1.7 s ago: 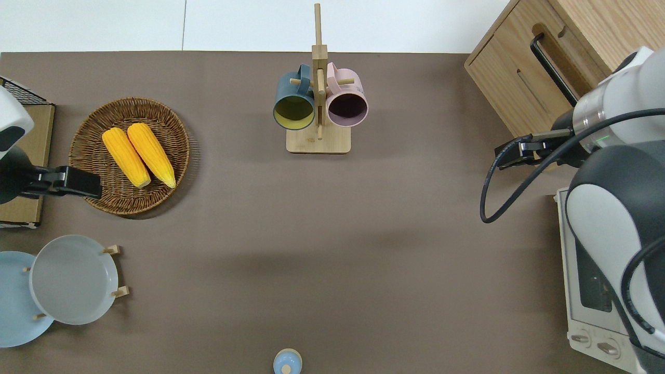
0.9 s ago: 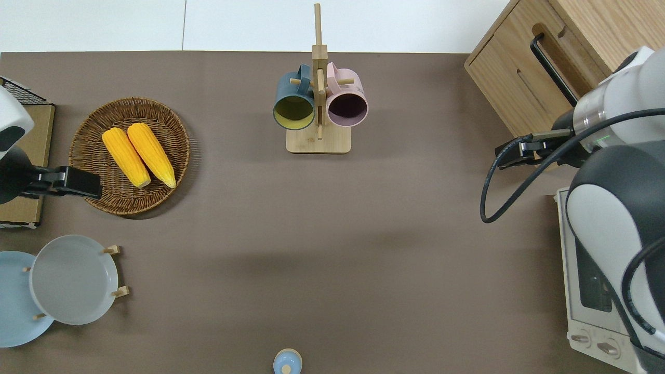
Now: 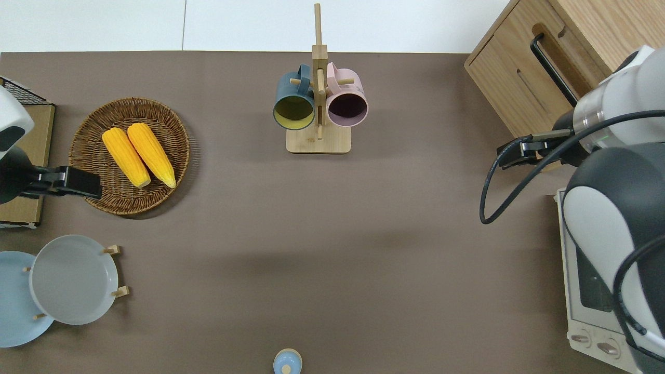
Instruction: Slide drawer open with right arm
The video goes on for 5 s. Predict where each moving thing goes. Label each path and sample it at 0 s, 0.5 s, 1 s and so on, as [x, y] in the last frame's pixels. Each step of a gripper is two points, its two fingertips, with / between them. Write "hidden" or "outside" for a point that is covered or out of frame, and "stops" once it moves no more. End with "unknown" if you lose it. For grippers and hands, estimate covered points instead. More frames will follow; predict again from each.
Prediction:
wooden drawer with black handle: [622, 46] [622, 46] [622, 46] [622, 46] [622, 46] [622, 46] [622, 46] [622, 46] [622, 46] [612, 52] [581, 70]
right gripper: [499, 152]/[501, 163] [482, 152]/[485, 163] [508, 136]/[506, 146] [573, 101]/[564, 108] [555, 80]/[548, 89] [561, 67]/[553, 75] [566, 62]/[558, 71] [570, 62]/[563, 71] [566, 68]/[563, 72] [556, 73]/[553, 77] [521, 93]/[517, 97]

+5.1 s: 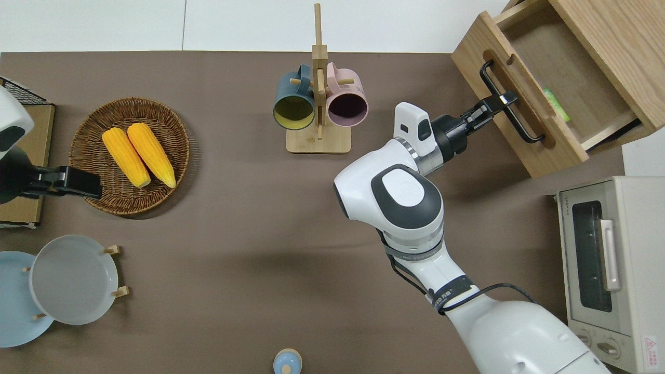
wooden drawer with black handle: [575, 74] [540, 95] [523, 106] [518, 108] stops
right gripper: [514, 97]/[511, 101] [476, 118]/[474, 122] [457, 128]/[456, 133] [453, 131]/[452, 135] [451, 129]/[449, 135] [450, 126]/[446, 135] [446, 127]/[442, 136] [442, 130]/[438, 138] [424, 148]/[421, 157] [461, 161]/[455, 172] [498, 162]/[493, 173]

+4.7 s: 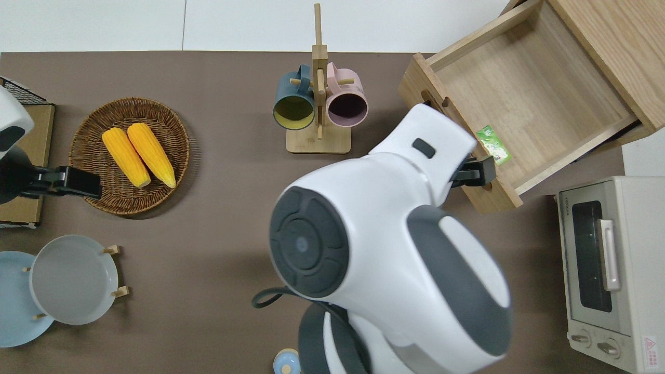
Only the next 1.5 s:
right gripper: [495, 165]/[487, 177] [502, 159]/[498, 171] [509, 153]/[508, 165] [514, 148]/[516, 160]

